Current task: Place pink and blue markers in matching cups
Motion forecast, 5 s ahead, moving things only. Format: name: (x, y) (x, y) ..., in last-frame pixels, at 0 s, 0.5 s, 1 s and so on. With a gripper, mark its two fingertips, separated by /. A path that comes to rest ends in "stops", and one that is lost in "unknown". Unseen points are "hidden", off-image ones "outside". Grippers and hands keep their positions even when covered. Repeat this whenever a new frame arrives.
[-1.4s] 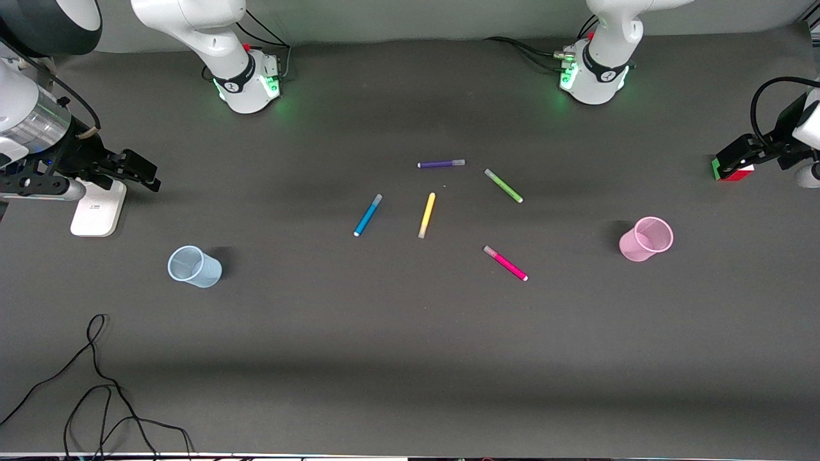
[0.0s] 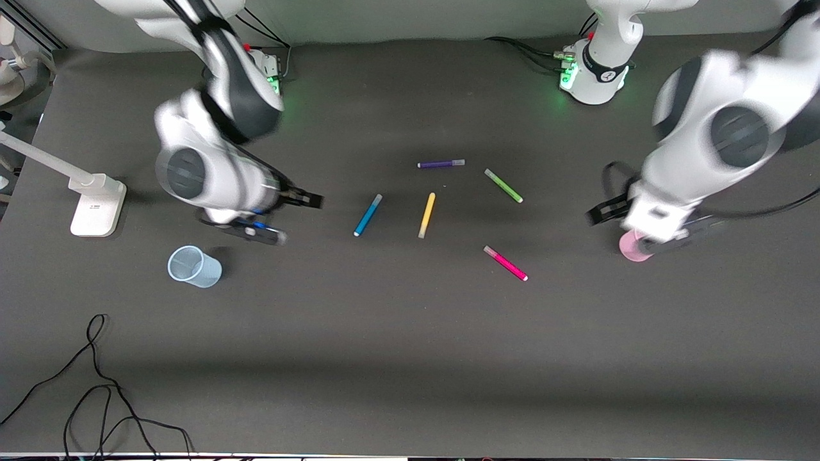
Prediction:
blue marker: (368, 215) (368, 215) (368, 215) (368, 215) (361, 218) (309, 227) (247, 240) (199, 254) (176, 263) (184, 268) (187, 270)
pink marker: (506, 264) (506, 264) (506, 264) (506, 264) (506, 264) (508, 263) (561, 256) (646, 245) (685, 235) (670, 226) (656, 221)
robot's left gripper: (597, 219)/(640, 204) (526, 268)/(555, 248) (500, 274)/(519, 249) (486, 268)/(501, 244) (483, 265)/(495, 246) (487, 257)/(491, 251) (541, 248)/(546, 241) (662, 236)/(667, 228) (675, 230)/(678, 222) (665, 217)/(667, 210) (642, 212)/(643, 205)
robot's right gripper: (283, 193)/(319, 201) (331, 210)/(361, 224) (343, 219)/(370, 233) (353, 228)/(363, 234) (353, 233)/(358, 236) (298, 246)/(304, 249) (204, 256)/(211, 258) (148, 272)/(156, 273) (160, 279)/(168, 279) (167, 282)/(175, 282) (148, 281)/(184, 282)

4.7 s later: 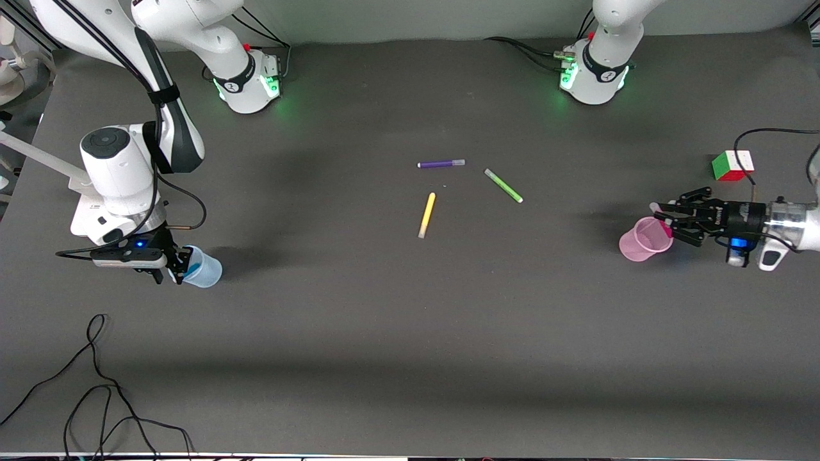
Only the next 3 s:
pink marker: (664, 223) (651, 219) (643, 238) stops
robot's left gripper: (654, 215)/(655, 208) (640, 212)/(641, 205) (647, 222)/(651, 200) (680, 218)/(710, 196) (739, 195)/(789, 180) (719, 181)/(774, 169) (727, 179)/(782, 165)
robot's right gripper: (161, 281)/(179, 282) (139, 281)/(180, 283) (142, 271)/(185, 275) (114, 202)/(161, 207) (93, 171)/(139, 175) (98, 180)/(144, 183) (96, 172)/(142, 173)

